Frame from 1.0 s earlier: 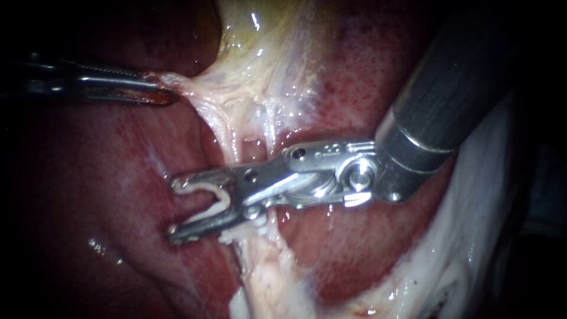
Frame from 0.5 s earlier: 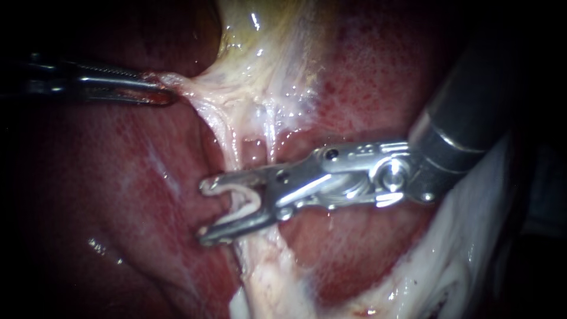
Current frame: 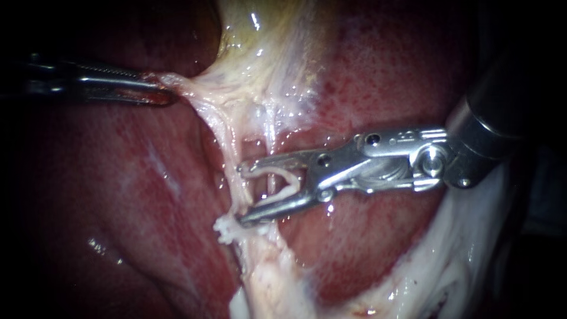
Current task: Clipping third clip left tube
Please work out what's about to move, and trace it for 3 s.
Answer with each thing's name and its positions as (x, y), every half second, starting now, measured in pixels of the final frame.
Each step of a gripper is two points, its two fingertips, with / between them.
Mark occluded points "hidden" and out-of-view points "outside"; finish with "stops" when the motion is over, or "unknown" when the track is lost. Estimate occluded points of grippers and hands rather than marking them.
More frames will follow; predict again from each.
white surgical clip: (273, 189) (283, 184) (273, 186) (244, 188) (224, 185) (219, 182) (217, 179)
right gripper: (239, 168)/(238, 221) (252, 165)/(252, 213) (244, 170)/(242, 212) (216, 172)/(212, 214) (194, 170)/(191, 214) (188, 176)/(186, 201) (183, 178)/(183, 189)

